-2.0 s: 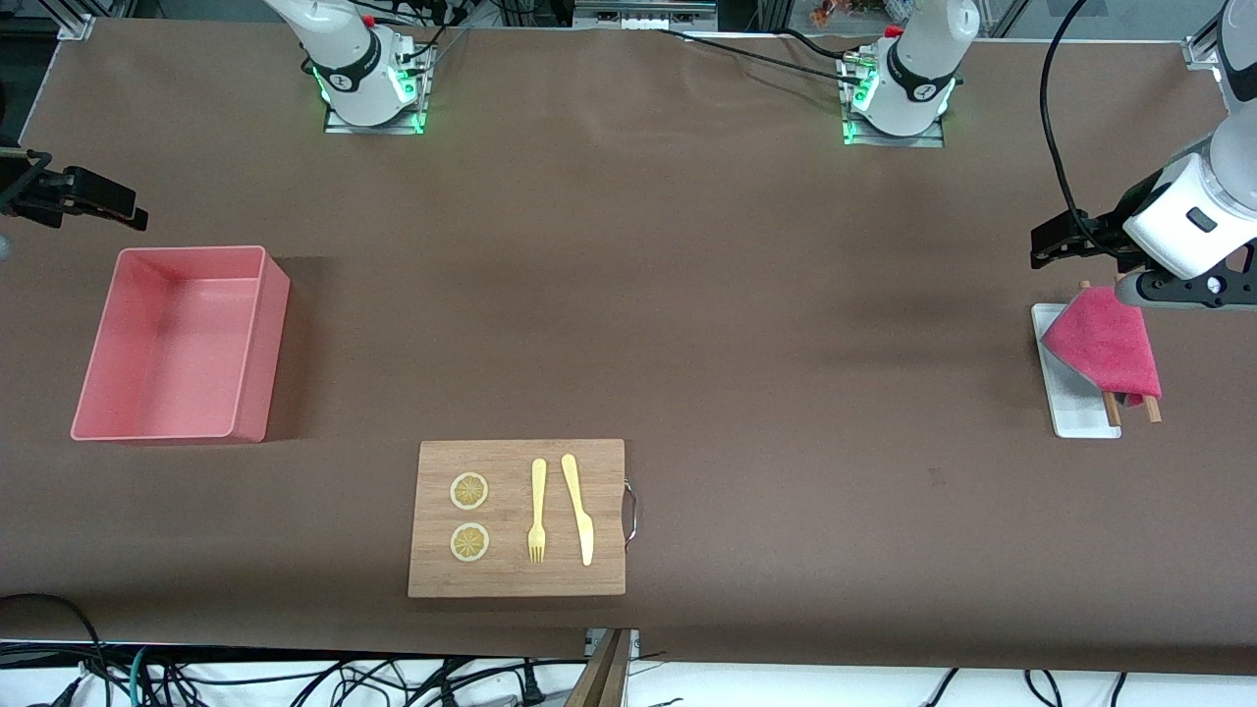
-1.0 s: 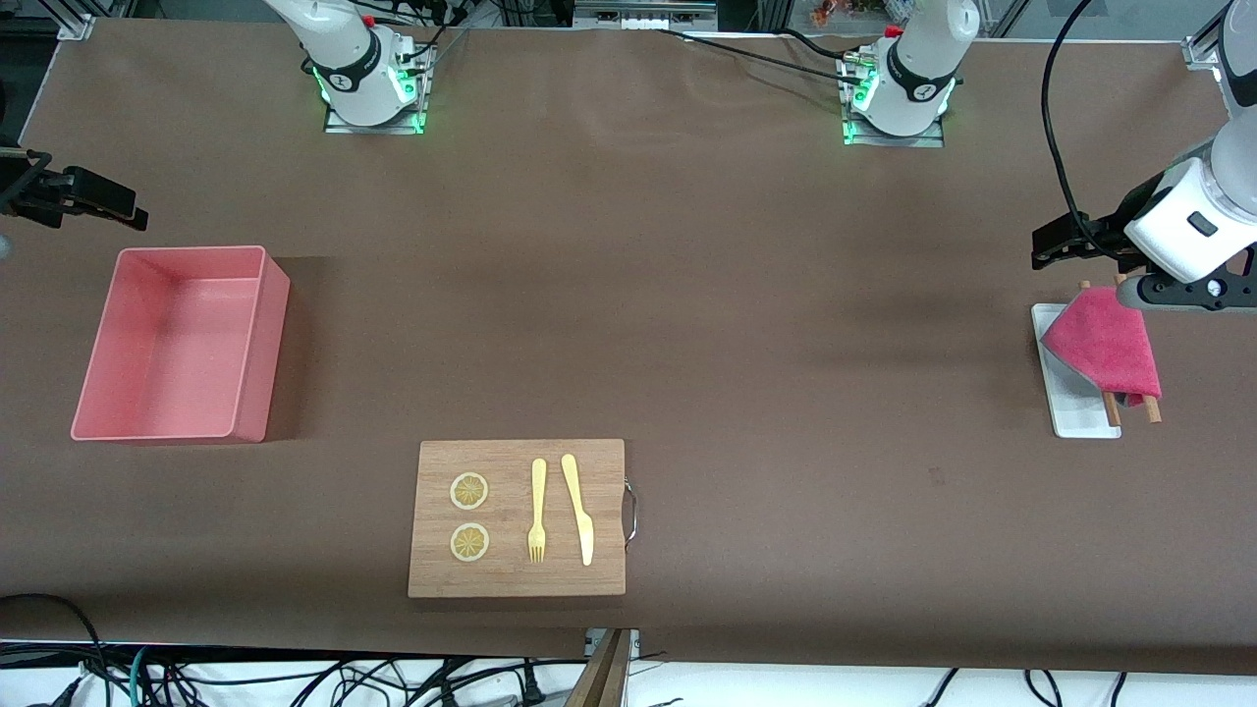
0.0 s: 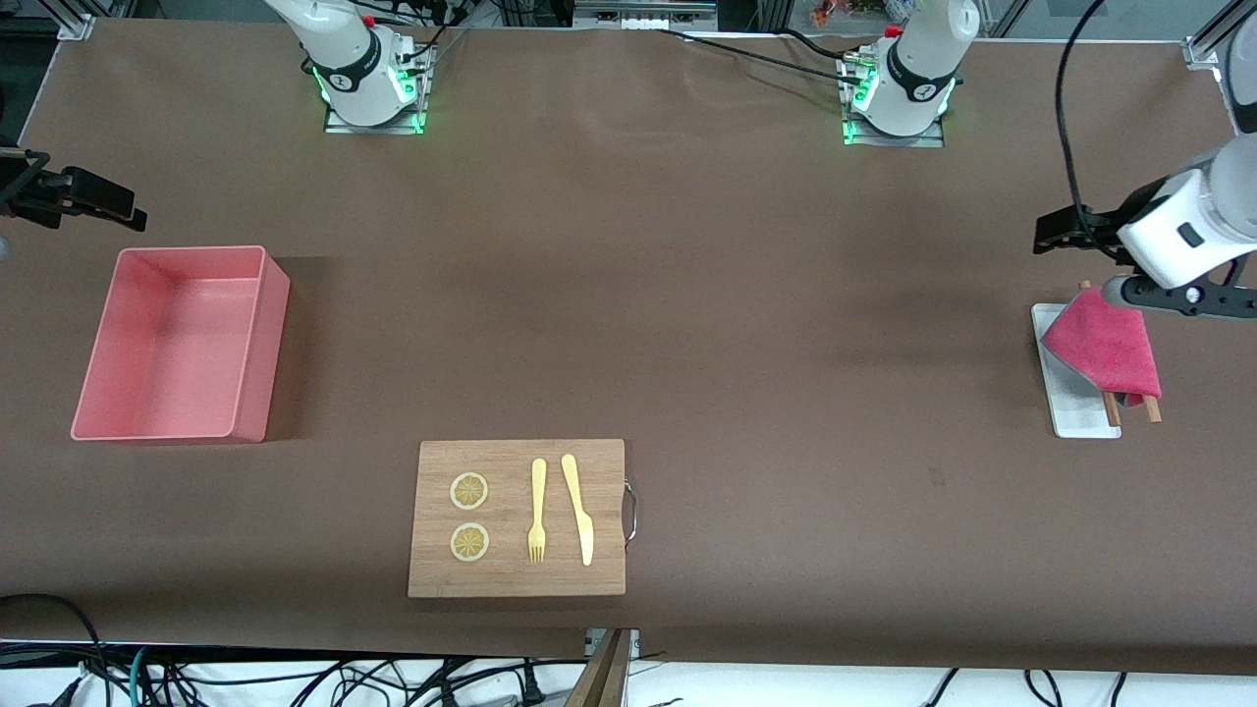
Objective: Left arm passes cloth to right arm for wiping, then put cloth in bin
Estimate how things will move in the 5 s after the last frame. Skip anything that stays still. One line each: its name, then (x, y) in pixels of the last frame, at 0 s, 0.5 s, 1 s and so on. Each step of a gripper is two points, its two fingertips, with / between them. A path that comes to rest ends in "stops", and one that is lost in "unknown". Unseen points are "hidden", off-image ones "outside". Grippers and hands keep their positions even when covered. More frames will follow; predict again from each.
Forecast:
robot's left gripper: (1042, 245)/(1117, 255) (1157, 240)/(1221, 270) (1252, 232)/outside (1211, 284)/(1233, 339) (1219, 295)/(1239, 352) (1206, 301)/(1226, 354) (1169, 312)/(1198, 359) (1124, 313)/(1147, 359) (1102, 324)/(1119, 360) (1108, 344)/(1108, 347) (1157, 325)/(1157, 326)
robot's right gripper: (62, 221)/(140, 223) (62, 226)/(140, 228) (59, 226)/(137, 229) (61, 230)/(138, 233) (64, 234)/(142, 237) (65, 241)/(142, 244) (40, 247)/(121, 253) (29, 245)/(112, 253) (35, 247)/(117, 254) stops

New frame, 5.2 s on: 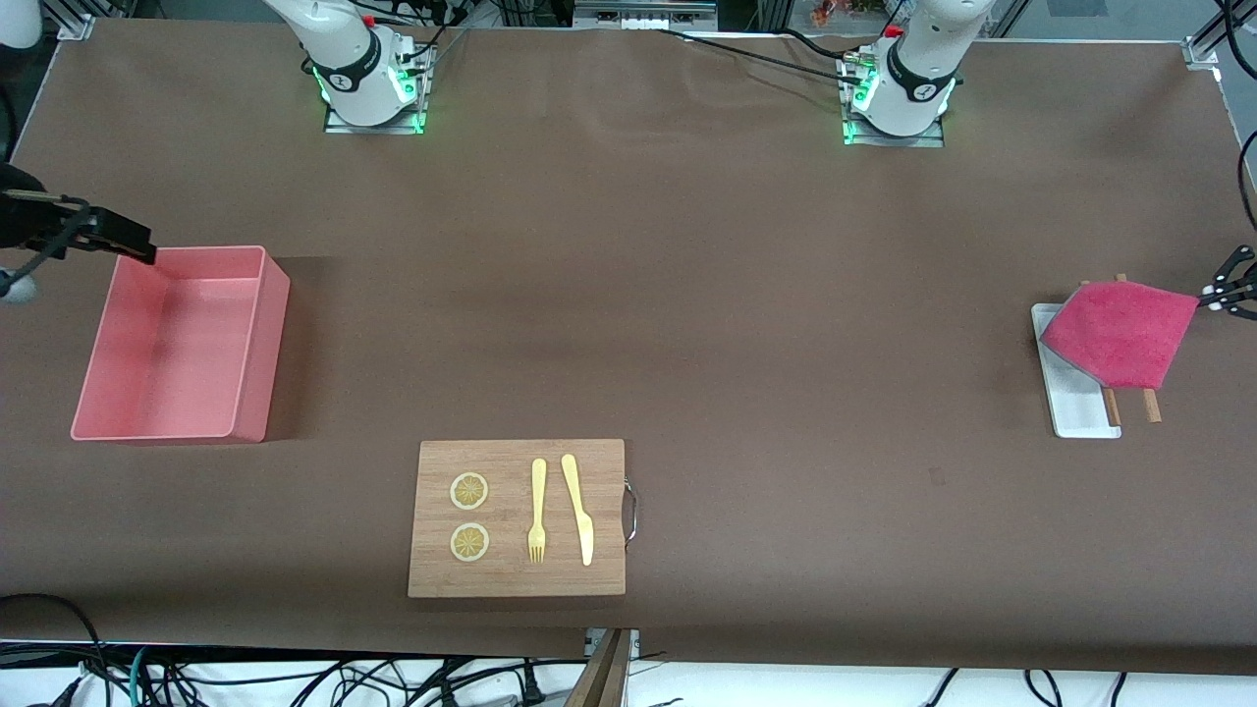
pink cloth: (1124, 332) (1170, 307) (1201, 293) (1082, 295) (957, 298) (818, 327) (675, 337) (608, 322) (614, 319) (612, 324) (604, 333)
robot's left gripper: (1184, 308)/(1184, 309) outside outside (1191, 237)/(1192, 238) (1016, 239)/(1017, 239) (831, 282)/(833, 282) (669, 287)/(670, 287) (601, 264)/(602, 264) (598, 262)/(599, 262) (598, 264)/(601, 263) (595, 269)/(640, 266)
robot's right gripper: (65, 251)/(147, 256) (147, 264)/(224, 273) (178, 281)/(253, 288) (215, 293)/(283, 299) (276, 313)/(336, 327) (378, 322)/(427, 351) (472, 331)/(509, 373) (520, 333)/(553, 377) (549, 324)/(582, 369) (574, 334)/(587, 352) (580, 342)/(581, 343)

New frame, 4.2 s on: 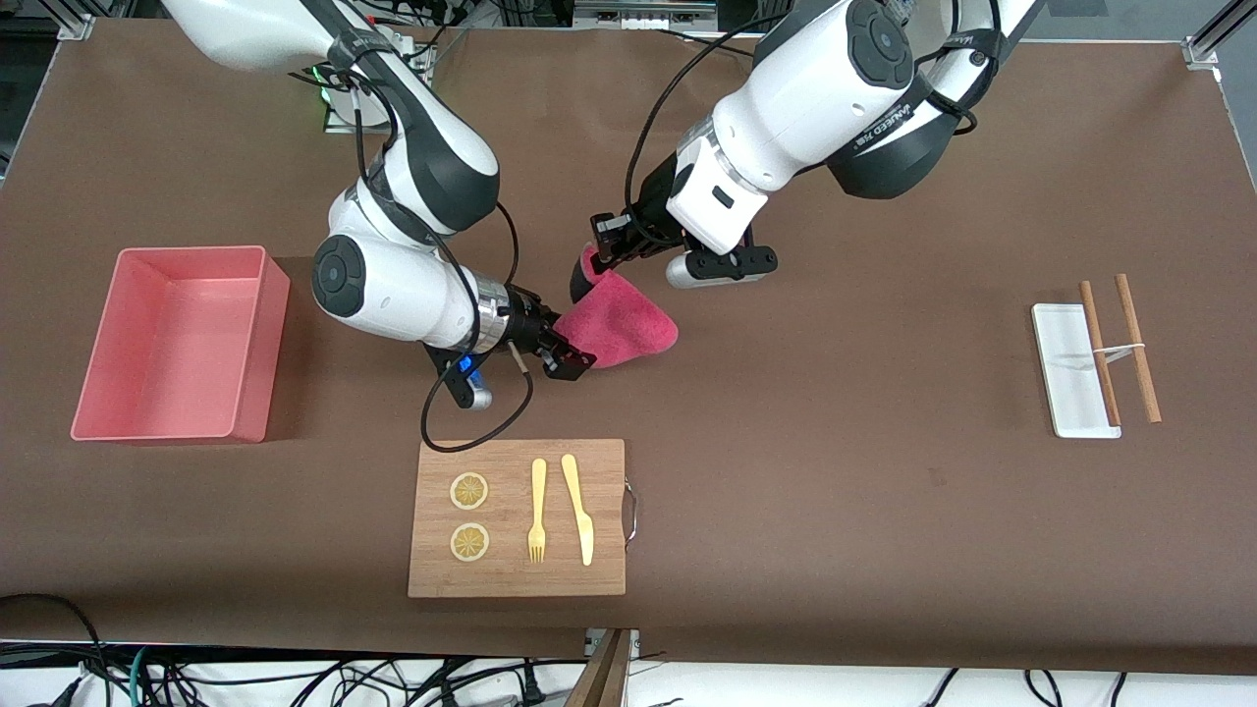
pink cloth: (617, 318) (608, 328) (600, 338) (575, 339) (523, 327) (439, 333) (390, 337) (432, 335) (507, 334) (572, 338) (595, 349)
robot's left gripper: (598, 262)/(599, 262) (593, 267)/(614, 265) (602, 266)/(661, 261) (752, 290)/(815, 278) (915, 316)/(984, 315) (991, 295)/(1066, 305) (1064, 284)/(1144, 297) (1059, 253)/(1142, 267) (1054, 252)/(1136, 266) (1048, 245)/(1128, 260) (1046, 244)/(1126, 259)
robot's right gripper: (562, 324)/(590, 361) (580, 341)/(582, 344) (580, 339)/(580, 340) (565, 306)/(566, 307) (475, 315)/(476, 315) (351, 332)/(352, 332) (343, 348)/(344, 348) (433, 355)/(434, 355) (531, 346)/(532, 347) (579, 356)/(580, 356) (575, 343)/(576, 344)

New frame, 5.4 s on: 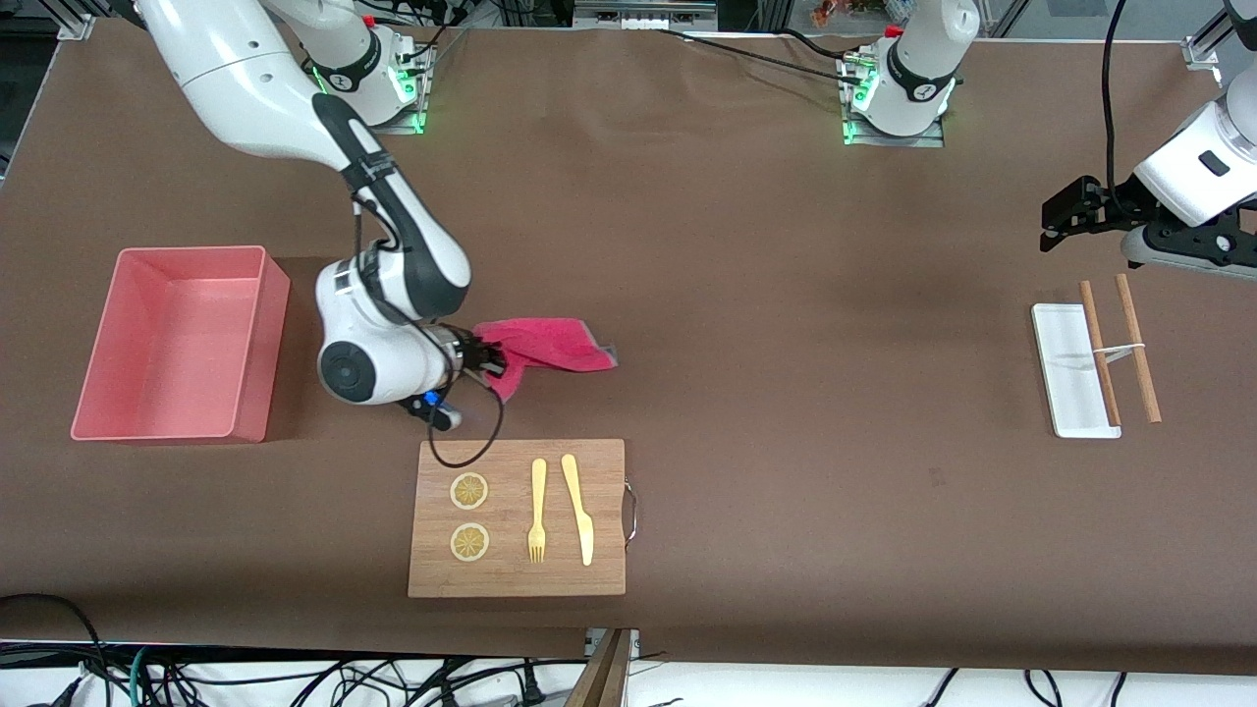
pink cloth: (540, 348) (465, 345) (392, 346) (290, 308) (188, 279) (148, 295) (191, 322) (205, 332) (207, 341) stops
robot's right gripper: (494, 345)/(495, 346) (404, 348)/(405, 348) (339, 351)/(340, 351) (249, 291)/(250, 291) (118, 253)/(120, 253) (85, 266)/(87, 266) (149, 304)/(150, 304) (179, 341)/(181, 341) (197, 369)/(199, 369) (158, 358)/(203, 353) (116, 313)/(182, 304)

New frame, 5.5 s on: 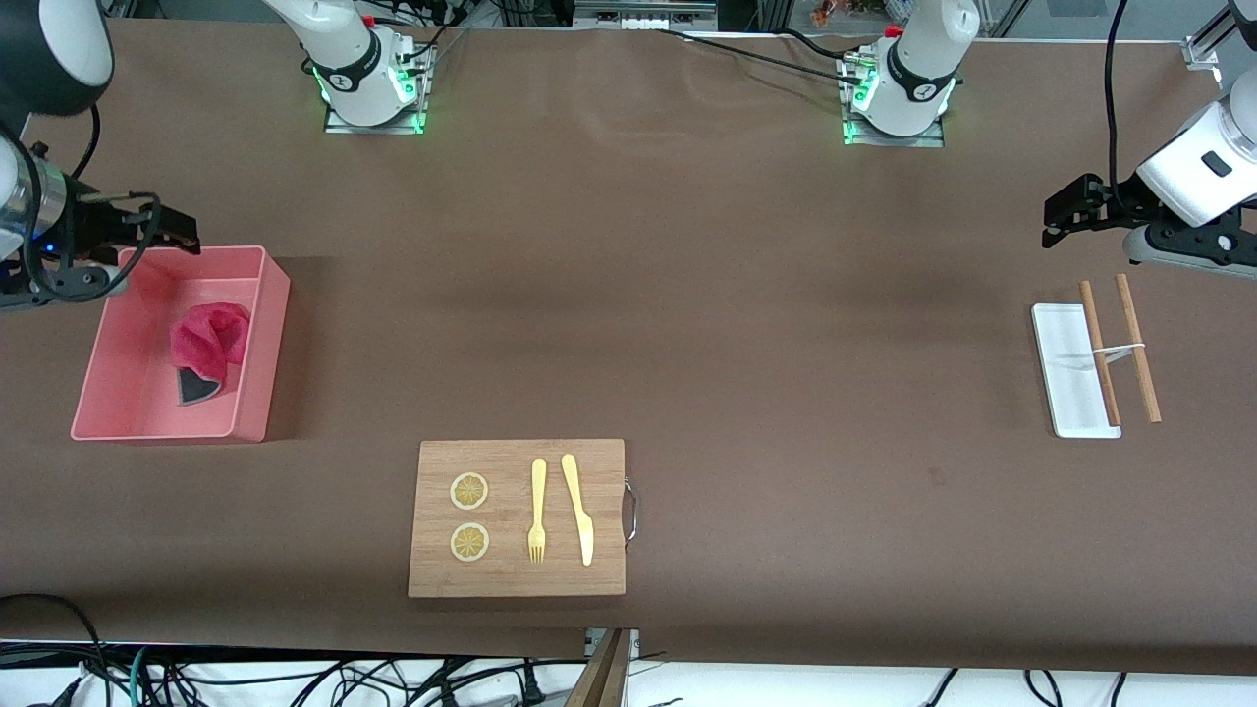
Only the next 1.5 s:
robot's right gripper: (118, 258)/(193, 248) (89, 232)/(176, 218) (73, 212)/(160, 207) (62, 209)/(149, 209)

